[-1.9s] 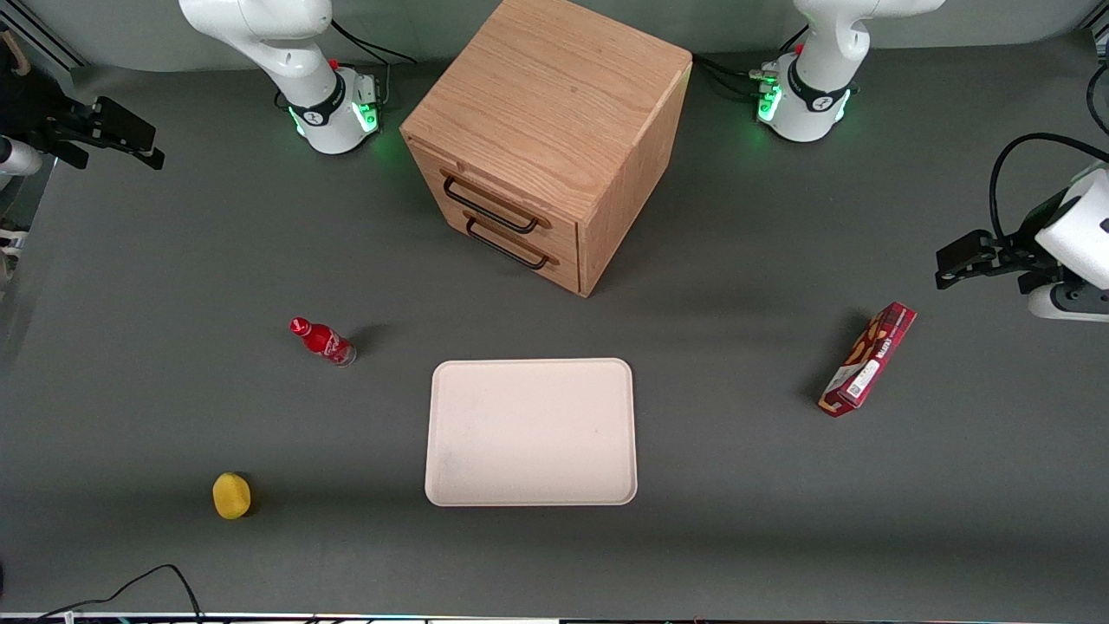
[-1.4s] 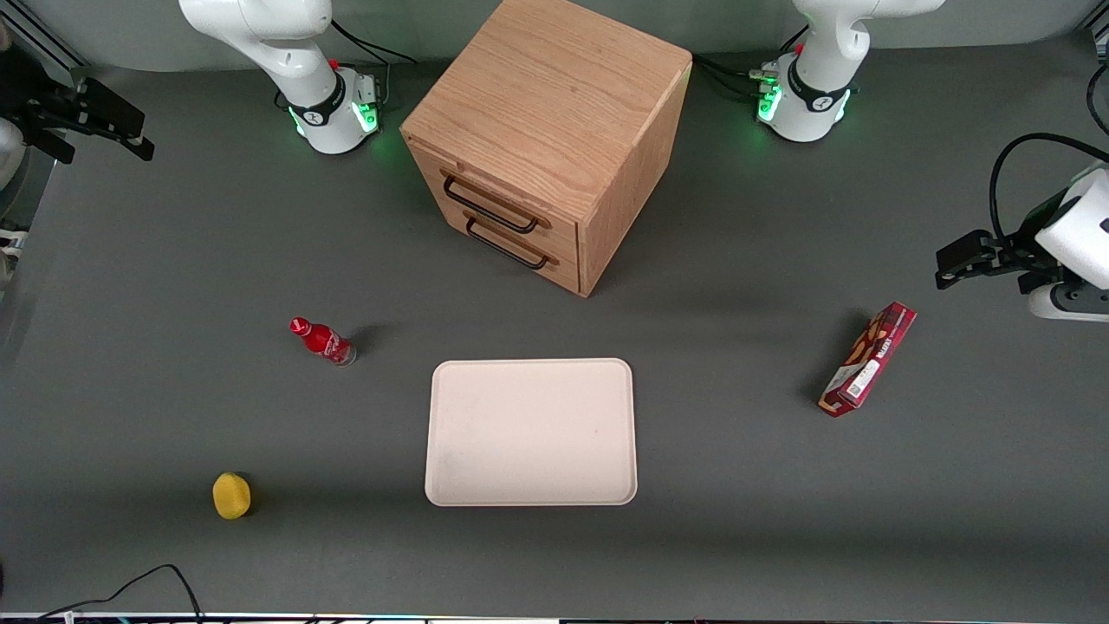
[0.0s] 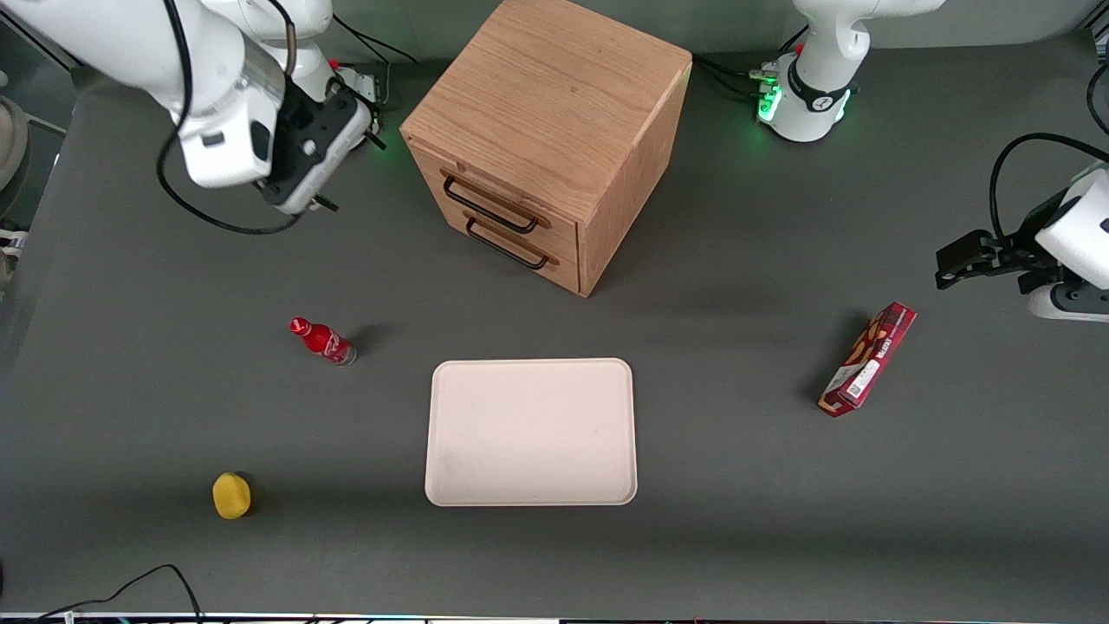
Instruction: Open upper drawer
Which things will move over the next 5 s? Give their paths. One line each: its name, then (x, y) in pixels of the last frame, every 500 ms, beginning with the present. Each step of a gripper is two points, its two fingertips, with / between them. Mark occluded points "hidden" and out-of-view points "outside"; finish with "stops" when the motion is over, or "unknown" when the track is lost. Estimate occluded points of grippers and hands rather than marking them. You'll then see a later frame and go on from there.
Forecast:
wooden upper drawer with black handle: (530, 132) (530, 132) (530, 132) (530, 132) (530, 132) (530, 132) (530, 132) (530, 132) (522, 146) (514, 160) (507, 173)
gripper: (337, 203)/(380, 147) (408, 224)/(438, 169) (446, 234)/(474, 185) (449, 243)/(477, 196) (454, 247)/(482, 202) (465, 245)/(492, 200) (466, 249)/(493, 205) (466, 255)/(493, 211) (464, 272)/(492, 228) (458, 297)/(486, 253) (444, 306)/(472, 262)

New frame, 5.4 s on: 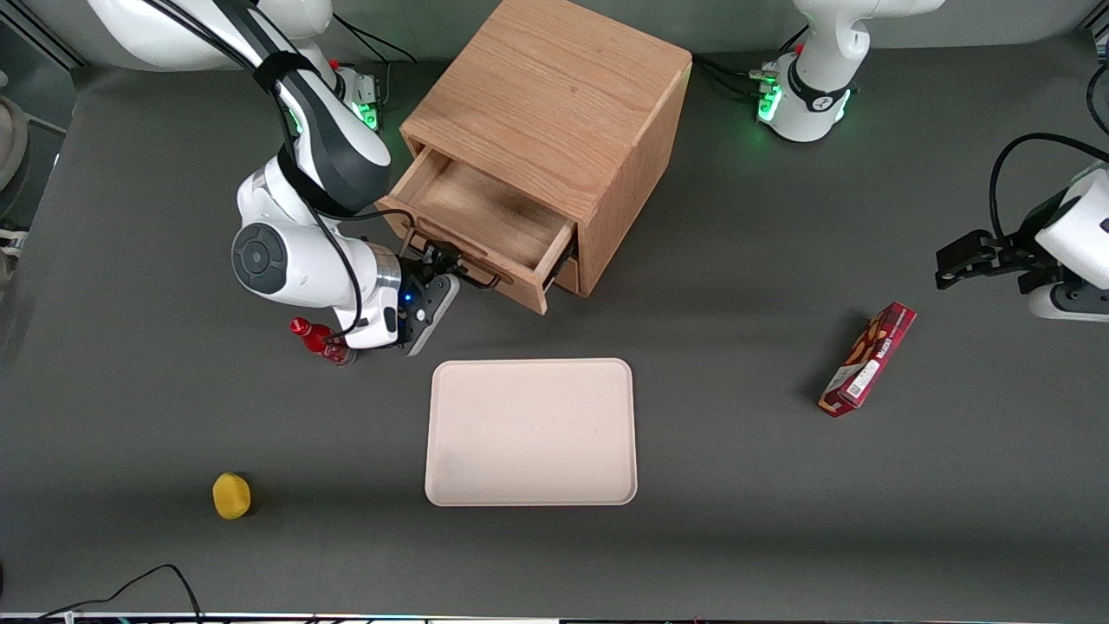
wooden upper drawer with black handle: (501, 184) (492, 197) (485, 209) (478, 221) (471, 235) (462, 249) stops
gripper: (434, 315)/(463, 271) (425, 330)/(455, 286) (409, 342)/(438, 296) (399, 355)/(427, 308) (385, 366)/(412, 318) (371, 380)/(398, 332) (343, 368)/(373, 315) (257, 284)/(311, 227) (149, 201)/(225, 179) (148, 207)/(215, 211) (169, 187)/(225, 207)

